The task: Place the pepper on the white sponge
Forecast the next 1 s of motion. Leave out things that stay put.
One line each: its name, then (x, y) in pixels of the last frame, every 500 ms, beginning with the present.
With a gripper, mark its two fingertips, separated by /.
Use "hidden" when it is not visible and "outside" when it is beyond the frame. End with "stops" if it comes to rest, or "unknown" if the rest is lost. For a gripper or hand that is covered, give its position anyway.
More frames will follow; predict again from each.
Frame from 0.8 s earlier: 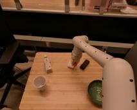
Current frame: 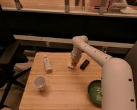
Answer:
robot's right gripper: (75, 66)/(74, 67) (75, 67)/(73, 67) (77, 67)/(71, 67)

